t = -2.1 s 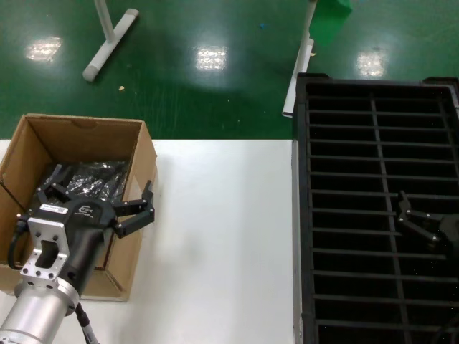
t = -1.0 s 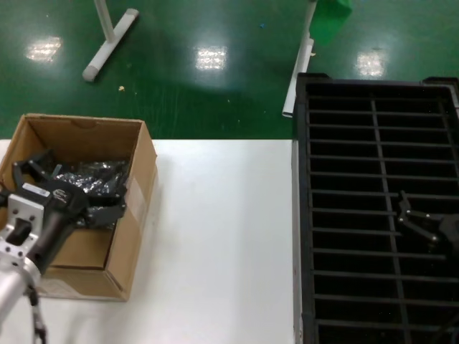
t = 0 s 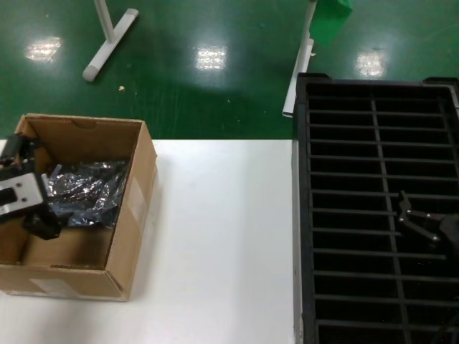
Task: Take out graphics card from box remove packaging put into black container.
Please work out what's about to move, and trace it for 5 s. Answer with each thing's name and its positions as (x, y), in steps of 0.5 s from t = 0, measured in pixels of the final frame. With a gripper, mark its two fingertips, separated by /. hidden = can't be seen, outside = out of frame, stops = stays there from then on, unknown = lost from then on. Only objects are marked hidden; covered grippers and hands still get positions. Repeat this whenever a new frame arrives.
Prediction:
translucent anti-static bag: (82, 193) (82, 193) (82, 193) (82, 193) (82, 193) (84, 192) (85, 187) (82, 183) (78, 178) (89, 155) (131, 161)
graphics card: (79, 193) (79, 193) (79, 193) (79, 193) (79, 193) (80, 193) (79, 189) (75, 186) (68, 180) (75, 159) (114, 164)
robot's left gripper: (47, 147)/(71, 213) (61, 154)/(75, 217) (64, 149)/(78, 210) (65, 154)/(77, 208) (82, 166)/(90, 204) (86, 182)/(89, 199) (83, 185)/(84, 190) (78, 169)/(79, 173) (62, 165)/(63, 169) (71, 142)/(71, 147) (116, 131)/(115, 137)

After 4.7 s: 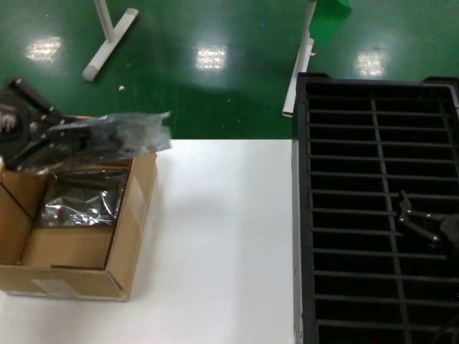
translucent anti-static bag: (98, 141) (152, 174) (205, 206) (238, 231) (232, 245) (236, 259) (249, 252) (258, 258) (263, 259) (268, 261) (276, 264)
graphics card: (81, 145) (136, 177) (189, 208) (222, 232) (217, 246) (222, 260) (234, 251) (242, 254) (246, 253) (250, 252) (250, 253)
robot's left gripper: (86, 124)/(86, 130) (141, 160)/(141, 165) (208, 213)/(207, 219) (220, 213)/(220, 219) (214, 233)/(214, 239) (214, 243)/(214, 249) (233, 229)/(233, 235) (240, 232)/(239, 239) (246, 232)/(246, 239) (256, 224)/(256, 230) (256, 232)/(255, 238)
robot's right gripper: (407, 197)/outside (407, 197)/outside (408, 197)/outside (383, 215)/(444, 189) (330, 273)/(367, 231) (317, 260)/(331, 240) (314, 269)/(319, 261) (309, 271)/(312, 267) (305, 265)/(308, 260) (302, 279)/(305, 274) (300, 277)/(304, 270)

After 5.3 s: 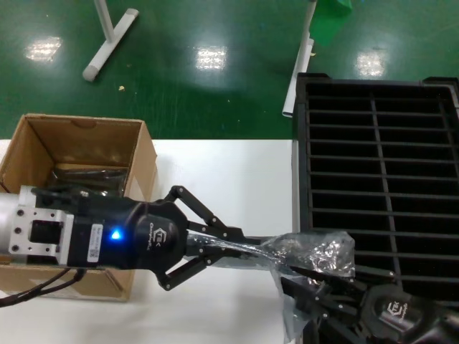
translucent anti-static bag: (283, 269) (281, 274) (278, 280) (275, 283) (272, 282) (268, 282) (265, 285) (263, 286) (260, 284) (258, 282) (253, 279)
graphics card: (247, 257) (243, 264) (239, 271) (239, 276) (246, 277) (251, 279) (250, 281) stops
robot's left gripper: (253, 238)/(252, 245) (251, 242)/(250, 248) (251, 249)/(250, 255) (241, 257)/(240, 264) (255, 248)/(254, 255) (251, 246)/(250, 253) (245, 244)/(245, 251) (244, 244)/(243, 250) (240, 242)/(240, 248) (235, 239)/(234, 245) (226, 247)/(225, 253)
robot's right gripper: (296, 278)/(303, 266) (293, 289)/(312, 256) (290, 304)/(318, 253) (287, 291)/(309, 253) (287, 280)/(297, 262) (293, 277)/(298, 268) (293, 281)/(298, 272) (290, 284)/(296, 273) (285, 288)/(292, 273) (285, 282)/(290, 273) (289, 279)/(293, 270)

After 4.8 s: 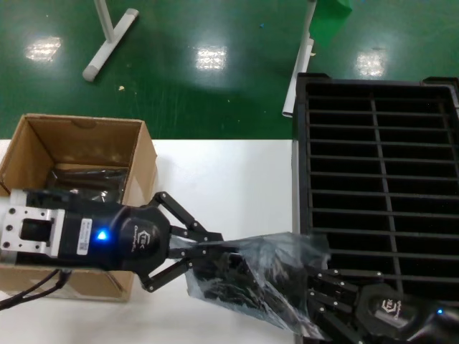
translucent anti-static bag: (255, 278) (249, 280) (220, 272) (185, 261) (174, 260) (165, 259) (161, 257) (157, 258) (156, 263) (154, 265) (154, 269)
graphics card: (251, 282) (252, 283) (269, 280) (290, 276) (362, 277) (429, 282) (446, 305) (446, 306) (450, 313) stops
robot's left gripper: (231, 243)/(231, 249) (225, 246)/(225, 252) (188, 255)/(188, 261) (158, 244)/(158, 250) (138, 246)/(139, 251) (133, 249)/(133, 255) (127, 250)/(128, 255) (122, 249)/(122, 254) (122, 252)/(123, 257) (122, 254)/(123, 259) (122, 257)/(123, 262)
robot's right gripper: (288, 280)/(292, 271) (286, 281)/(290, 272) (286, 277)/(290, 268) (323, 270)/(327, 260) (397, 251)/(400, 240) outside outside outside outside outside outside

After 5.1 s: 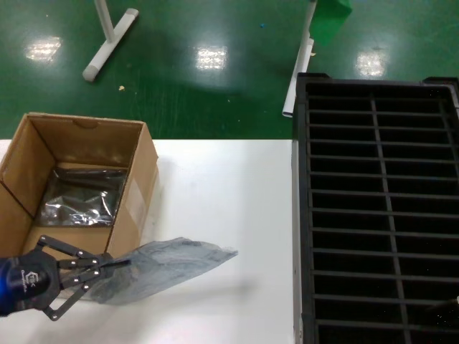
translucent anti-static bag: (154, 270) (153, 271) (151, 272) (149, 275) (152, 273) (158, 262) (196, 224) (224, 221) (221, 223) (214, 223) (214, 228)
robot's left gripper: (122, 258)/(123, 263) (121, 259)/(122, 264) (119, 261)/(120, 266) (120, 263)/(121, 268) (122, 261)/(123, 266) (126, 252)/(127, 257) (151, 203)/(153, 207) (210, 230)/(211, 234) (204, 213)/(205, 218) (195, 206)/(198, 216) (177, 149)/(198, 179)
robot's right gripper: outside outside outside outside outside/(453, 259) (412, 215)/(419, 154) (420, 228)/(427, 152) stops

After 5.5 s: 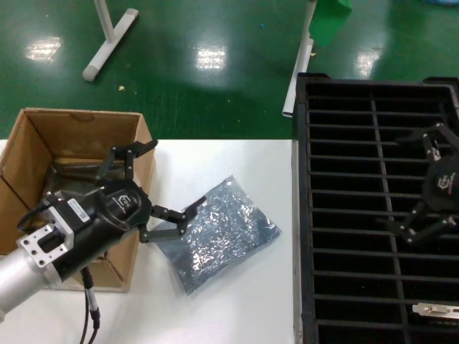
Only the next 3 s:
robot's left gripper: (159, 148)/(197, 192) (135, 154)/(191, 200) (116, 164)/(179, 199) (93, 173)/(162, 196) (67, 183)/(140, 194) (65, 184)/(139, 193) (63, 185)/(137, 193)
robot's right gripper: (385, 216)/(405, 139) (353, 197)/(391, 129) (346, 182)/(400, 128) (361, 178)/(429, 143) (393, 189)/outside (395, 191)/outside (398, 193)/outside

